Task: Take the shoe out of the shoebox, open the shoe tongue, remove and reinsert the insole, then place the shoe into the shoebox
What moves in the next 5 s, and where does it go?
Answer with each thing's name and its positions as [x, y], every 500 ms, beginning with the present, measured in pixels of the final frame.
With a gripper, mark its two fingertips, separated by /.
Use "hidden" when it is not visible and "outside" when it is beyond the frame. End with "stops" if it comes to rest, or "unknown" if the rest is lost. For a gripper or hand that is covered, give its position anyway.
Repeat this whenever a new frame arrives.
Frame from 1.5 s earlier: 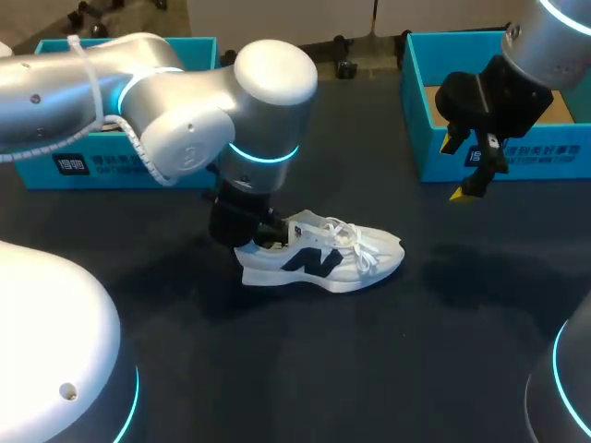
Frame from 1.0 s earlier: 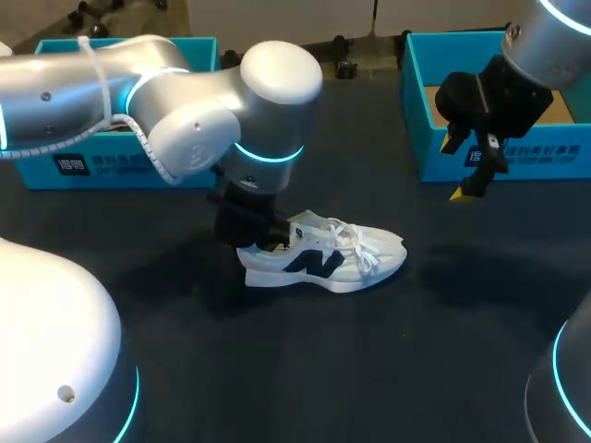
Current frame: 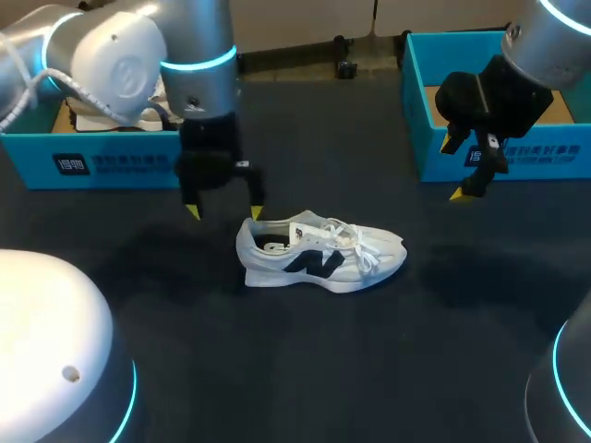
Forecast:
robot's left gripper: [252, 217]/[203, 216] [246, 217]/[197, 219] [222, 193]/[172, 212] [209, 197]/[168, 224] [191, 207]/[160, 238] [185, 211]/[160, 247] [196, 211]/[184, 248] [204, 224]/[199, 263] [219, 232]/[219, 269] [237, 235]/[237, 271] [247, 237]/[244, 272]

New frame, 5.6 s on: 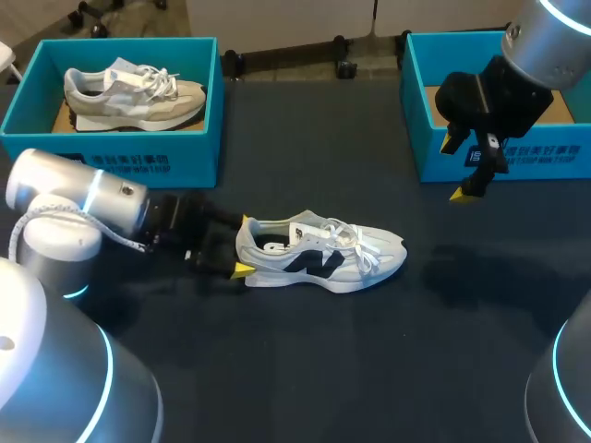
robot's left gripper: [257, 233]/[253, 269] [267, 237]/[263, 272] [274, 242]/[270, 274] stops
robot's right gripper: [457, 200]/[447, 157] [457, 200]/[447, 157] [457, 200]/[447, 157] [457, 200]/[447, 157] [457, 200]/[448, 157] [417, 187]/[434, 154] [389, 187]/[430, 167] [381, 180]/[430, 170] [341, 195]/[393, 202] [303, 205]/[353, 216] [291, 205]/[340, 213]

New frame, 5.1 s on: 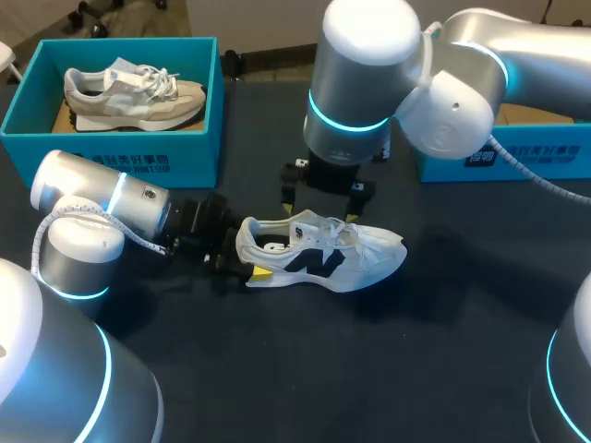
robot's right gripper: [293, 209]/[342, 217] [285, 217]/[334, 221] [283, 226]/[332, 226] [282, 236]/[330, 234] [285, 241]/[331, 237] [290, 245]/[334, 237] [302, 245]/[344, 234] [315, 240]/[358, 229] [330, 230]/[349, 226] [341, 226]/[354, 225] [355, 232]/[362, 232]

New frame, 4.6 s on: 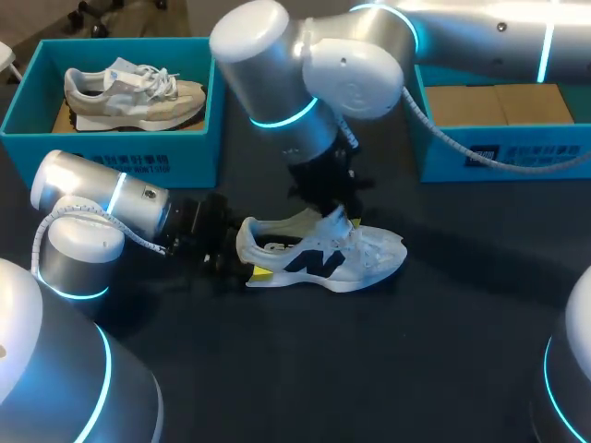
robot's right gripper: [344, 227]/[356, 226] [359, 233]/[362, 233] [373, 238]/[374, 238] [377, 241]/[394, 241] [368, 245]/[413, 246] [360, 236]/[407, 236] [346, 210]/[395, 210] [325, 191]/[373, 174] [288, 197]/[324, 165] [297, 206]/[302, 197] [302, 220]/[302, 220]

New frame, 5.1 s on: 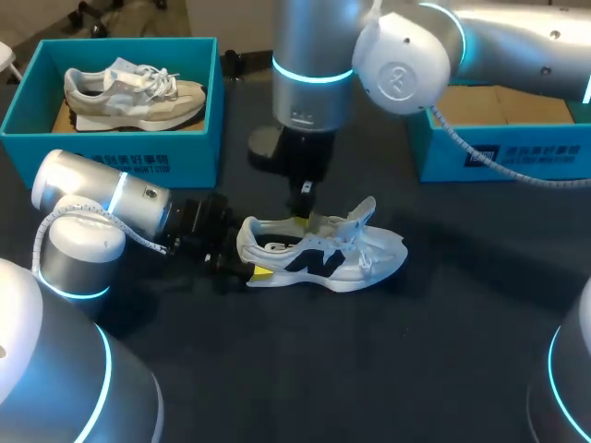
robot's right gripper: [302, 225]/[302, 225] [297, 227]/[297, 227] [299, 226]/[299, 226] [288, 230]/[288, 230] [293, 239]/[293, 239] [299, 246]/[299, 246] [302, 241]/[302, 241] [298, 247]/[304, 232] [297, 255]/[303, 239] [299, 259]/[301, 254] [303, 258]/[303, 257]

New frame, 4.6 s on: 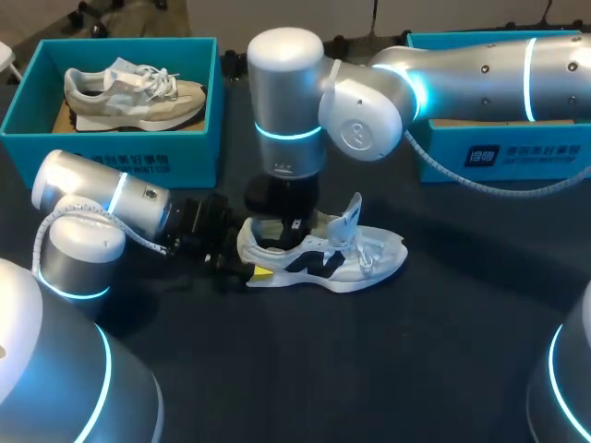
black insole: [320, 257] [321, 255] [321, 253] [322, 247] [316, 239] [301, 233] [301, 233] [301, 233] [301, 233] [300, 229] [297, 210]
robot's right gripper: [300, 258]/[300, 256] [304, 258]/[304, 257] [309, 245]/[309, 245] [314, 233]/[314, 233] [306, 219]/[306, 219] [287, 213]/[287, 213] [289, 212]/[291, 198] [280, 212]/[281, 204] [279, 220]/[280, 212] [275, 229]/[277, 220] [273, 226]/[273, 225]

